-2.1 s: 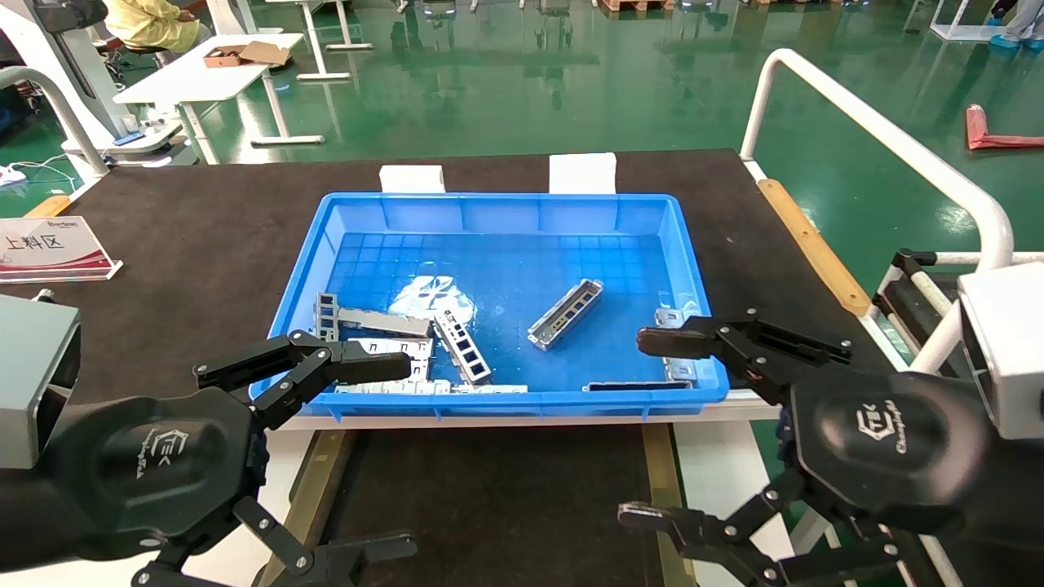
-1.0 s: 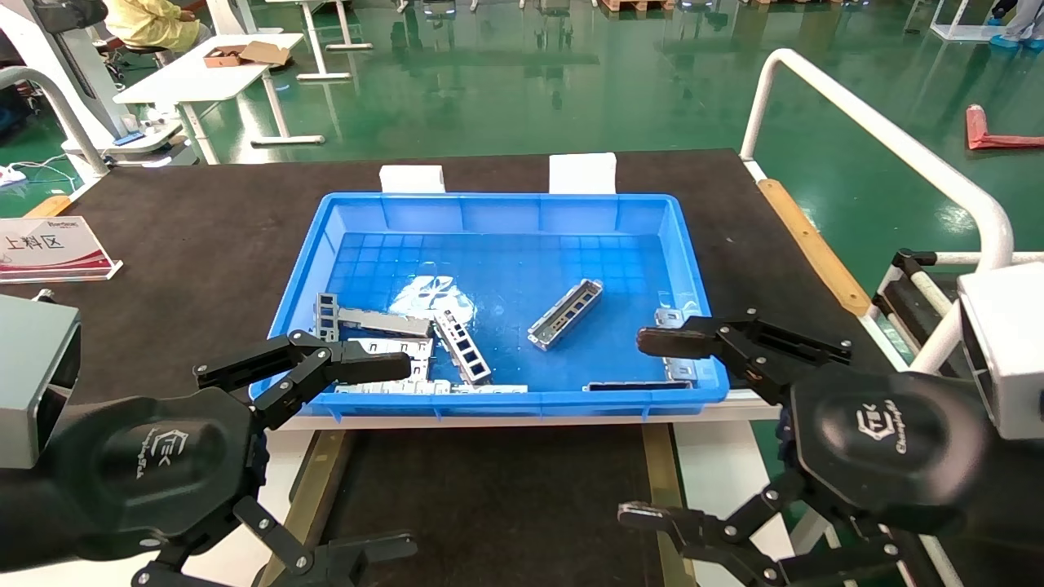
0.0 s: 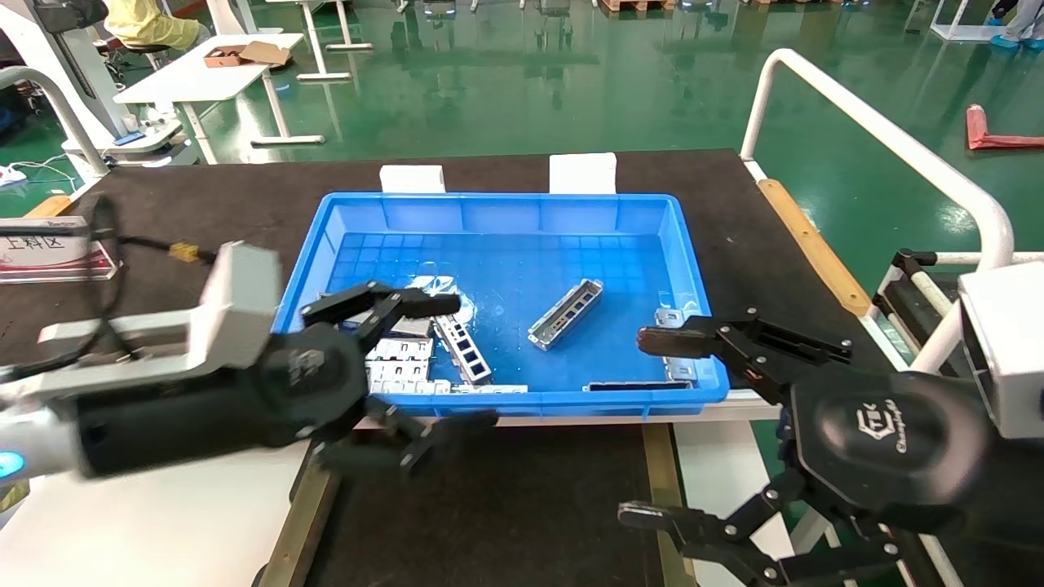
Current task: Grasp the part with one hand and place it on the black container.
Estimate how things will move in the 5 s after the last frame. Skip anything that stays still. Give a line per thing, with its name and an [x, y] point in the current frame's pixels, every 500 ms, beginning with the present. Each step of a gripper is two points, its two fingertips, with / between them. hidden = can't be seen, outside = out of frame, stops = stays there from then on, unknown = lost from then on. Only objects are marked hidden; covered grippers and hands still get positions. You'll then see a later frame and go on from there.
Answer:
gray slotted metal part: [564, 313] [564, 313] [564, 313] [564, 313] [564, 313] [565, 313] [569, 306] [579, 300] [577, 379] [575, 459] [544, 531]
robot's left gripper: [476, 409]/[449, 316] [541, 324]/[504, 262] [576, 321]/[538, 272] [572, 336]/[533, 292] [566, 339]/[526, 302] [562, 338]/[531, 311] [558, 327]/[542, 314] [573, 301]/[562, 290] [570, 331]/[561, 315] [554, 464]/[546, 443] [521, 574]/[511, 556]
robot's right gripper: [634, 506]/[637, 331] [634, 506]/[637, 331] [634, 506]/[637, 331] [634, 506]/[637, 331] [631, 501]/[634, 333] [617, 477]/[621, 348] [602, 435]/[605, 379] [600, 412]/[601, 399] stops

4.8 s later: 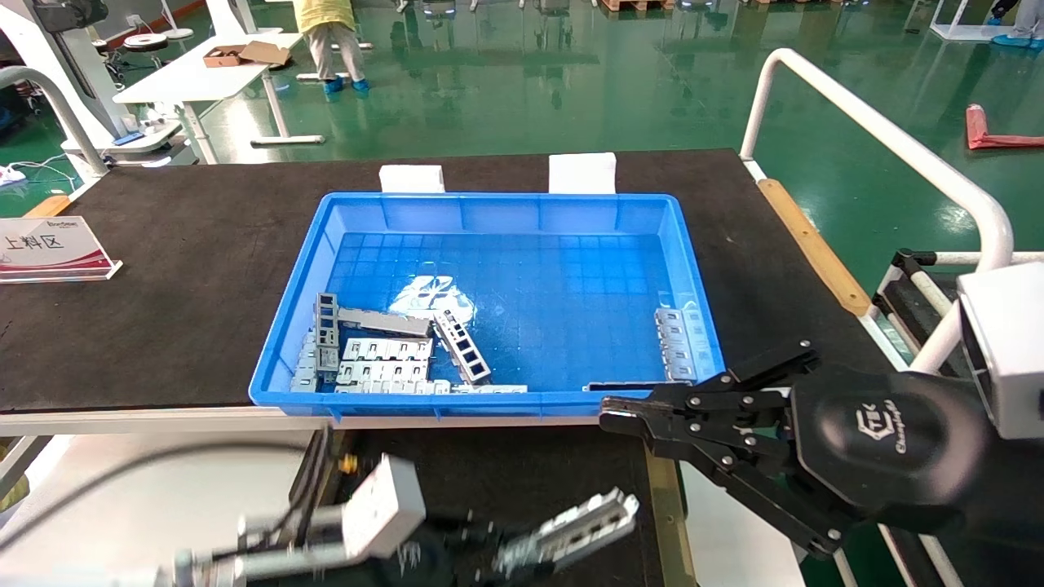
gray slotted metal part: [566, 533] [511, 528] [525, 479] [525, 475] stops
robot's left gripper: [535, 552]/[526, 531] [506, 555]/[495, 544] [519, 503]/[507, 501] [525, 481]/[512, 483] [523, 484]/[511, 486] [528, 483]/[512, 485] [537, 489]/[505, 486] [547, 526]/[502, 500] [551, 538]/[505, 488] [539, 521]/[496, 464] [535, 529]/[489, 482]
robot's right gripper: [600, 410]/[601, 401] [600, 410]/[601, 401] [600, 410]/[601, 401] [600, 410]/[601, 401] [600, 410]/[601, 401] [600, 416]/[601, 396] [605, 445]/[609, 370] [621, 486]/[626, 342] [633, 504]/[636, 332] stops

